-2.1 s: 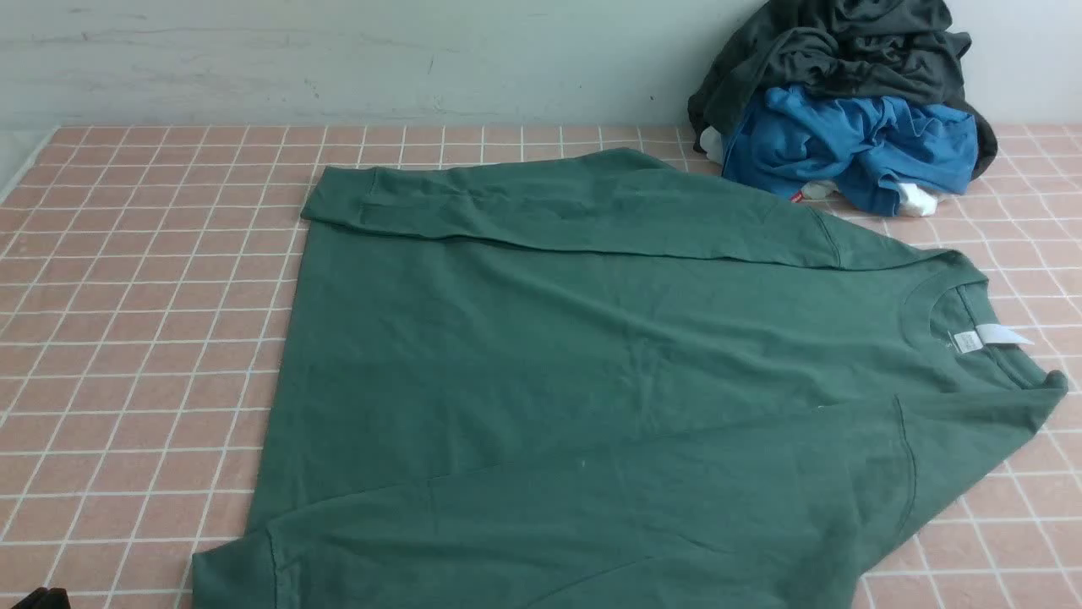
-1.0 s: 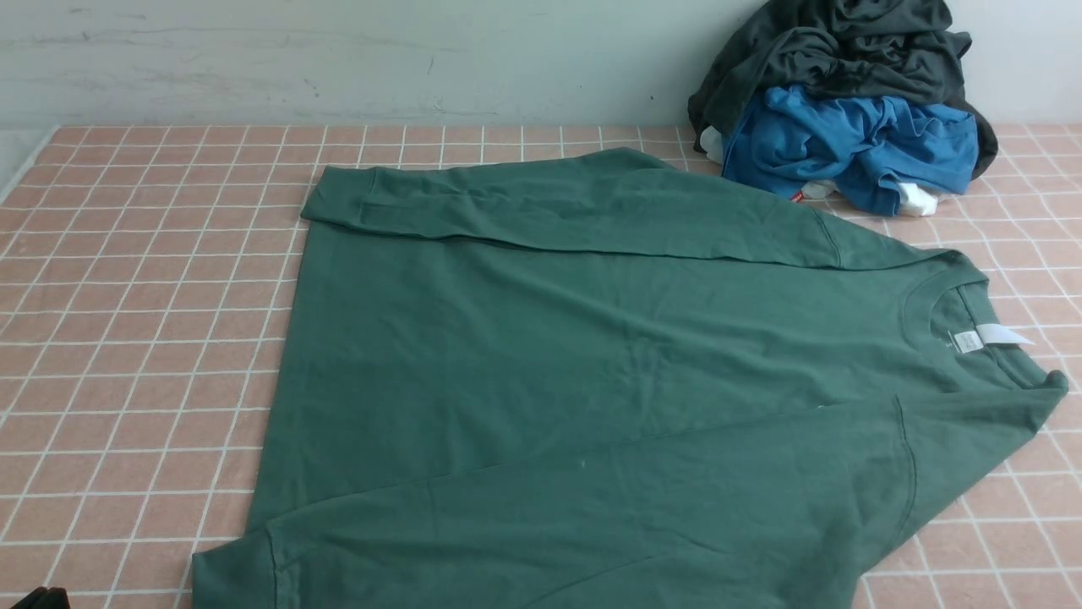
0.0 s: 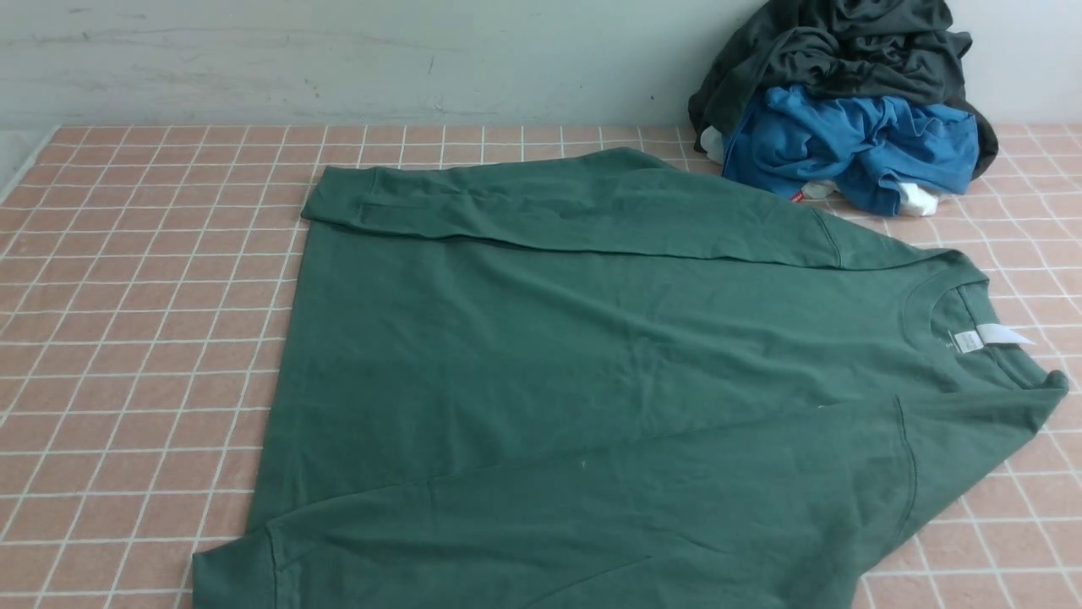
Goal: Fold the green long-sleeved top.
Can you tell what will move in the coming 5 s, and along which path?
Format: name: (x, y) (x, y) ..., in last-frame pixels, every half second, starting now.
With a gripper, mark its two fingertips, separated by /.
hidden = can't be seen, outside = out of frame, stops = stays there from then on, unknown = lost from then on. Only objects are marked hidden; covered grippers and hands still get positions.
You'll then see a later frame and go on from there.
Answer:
robot's left gripper: outside (75, 473)/(75, 473) (173, 561)/(224, 557) (212, 503)/(217, 503) (260, 263)/(264, 263) (276, 200)/(319, 200) (311, 205)/(335, 202) (310, 182)/(314, 182) (303, 167)/(309, 168) (290, 150)/(327, 153) (304, 199)/(309, 198)
robot's right gripper: outside outside (898, 587)/(898, 587) (887, 583)/(887, 582) (893, 568)/(894, 568) (890, 558)/(891, 557) (890, 557)/(890, 557) (893, 556)/(894, 556) (893, 555)/(894, 554) (895, 545)/(896, 545) (895, 535)/(895, 535)

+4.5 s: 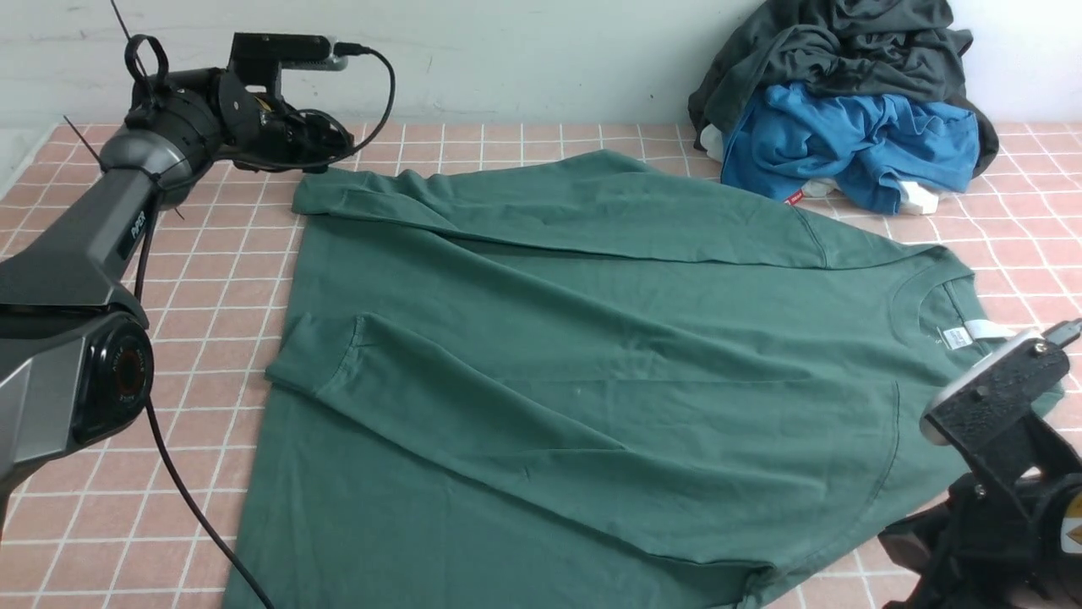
robot's left gripper: (290, 150)/(327, 153) (304, 199)/(309, 198) (289, 116)/(289, 116) (273, 331)/(273, 331) (332, 356)/(332, 356) (332, 337)/(333, 337) (304, 308)/(305, 309) (230, 194)/(278, 216) (319, 518)/(347, 566) outside outside
robot's right gripper: (895, 545)/(896, 545) (895, 535)/(895, 535) (895, 480)/(896, 479) (893, 269)/(900, 268) (778, 265)/(813, 254) (823, 268)/(825, 267) (867, 252)/(869, 252) (877, 175)/(904, 171) (765, 373)/(769, 370) (719, 497)/(721, 494) (709, 488)/(711, 485)

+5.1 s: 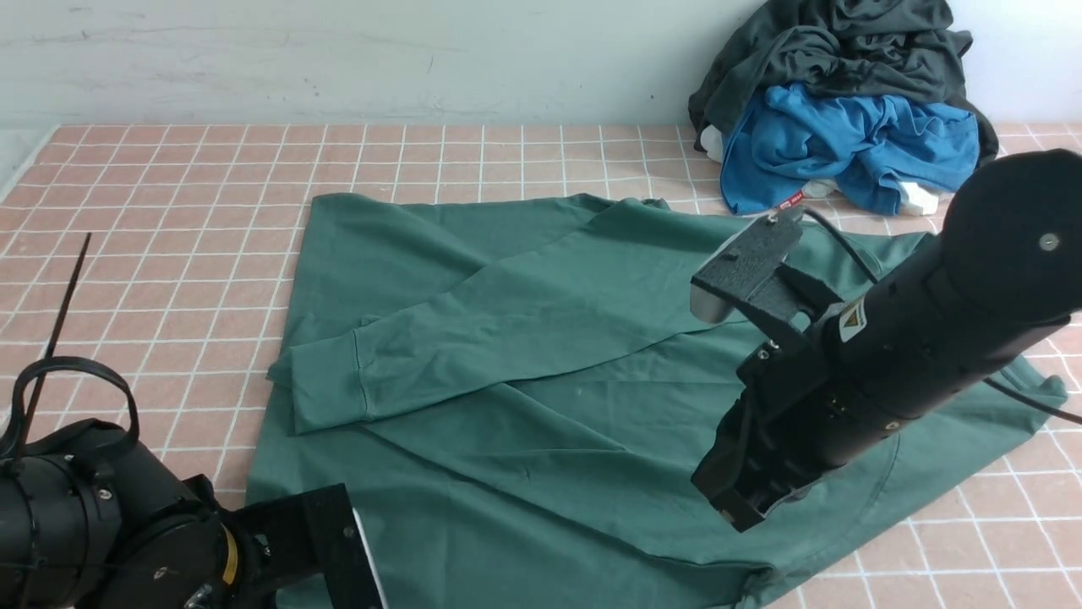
green long-sleeved top: (597, 403) (602, 392) (605, 386) (597, 371) (591, 346) (597, 329) (602, 316) stops
robot's left gripper: outside (178, 533)/(179, 534) (157, 503)/(159, 504) (146, 510)/(147, 512) (159, 235)/(163, 236) (265, 224)/(283, 229) (259, 133)/(305, 146) (401, 189)/(401, 189) (332, 29)/(332, 29) (367, 21)/(367, 21) (218, 88)/(218, 88)
robot's right gripper: (707, 484)/(709, 481) (800, 473)/(801, 469) (868, 573)/(872, 509) (884, 503)/(884, 500) (864, 251)/(866, 248) (804, 243)/(817, 228) (702, 252)/(710, 246) (628, 208)/(629, 207) (732, 179)/(744, 175) (595, 249)/(595, 249) (694, 135)/(705, 132)

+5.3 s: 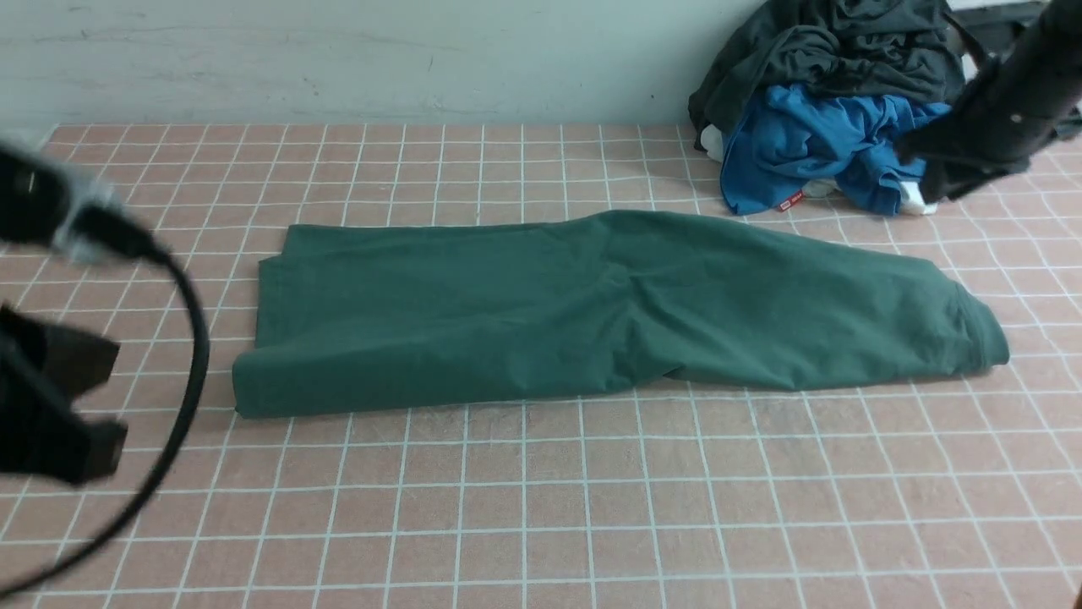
green long-sleeved top: (602, 313) (640, 306) (692, 297) (691, 294) (606, 306) (578, 320) stops
robot's left gripper: (98, 349)/(98, 349) (110, 499)/(110, 499) (111, 491)/(111, 491) (111, 483)/(111, 483) (111, 474)/(111, 474) (111, 474)/(111, 474) (111, 461)/(111, 461) (34, 435)/(34, 435) outside stops
robot's right gripper: (920, 204)/(940, 201) (944, 346)/(1000, 342) (977, 317)/(981, 316) (992, 111)/(998, 110) (493, 227)/(497, 226) (420, 203)/(451, 195) (440, 332)/(443, 330) (423, 204)/(423, 204) outside outside outside

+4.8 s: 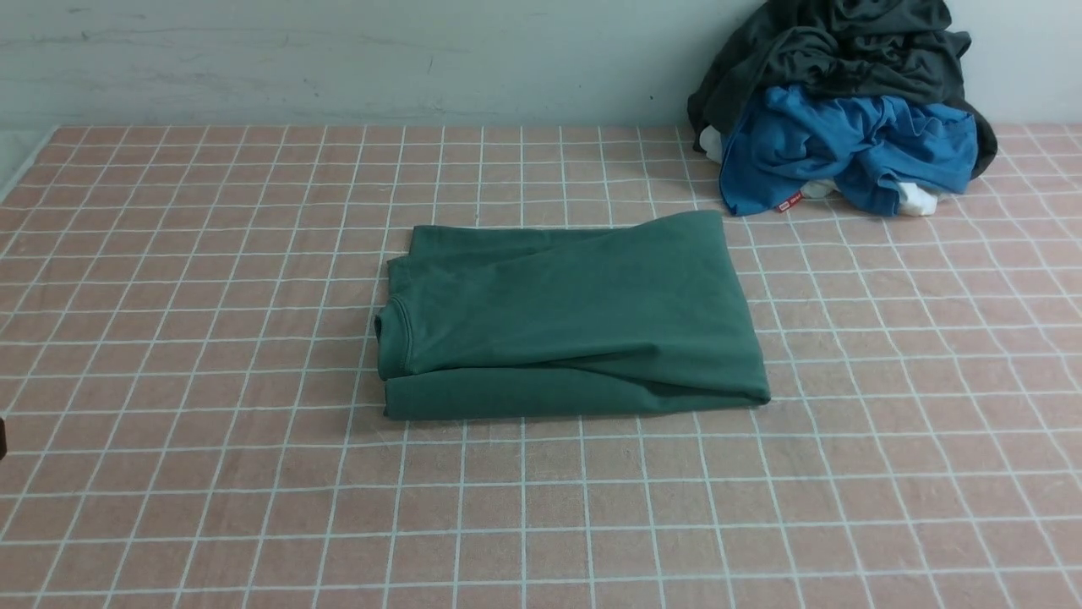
robot's left gripper: outside outside outside outside outside outside outside outside (0, 607)/(0, 607) outside outside

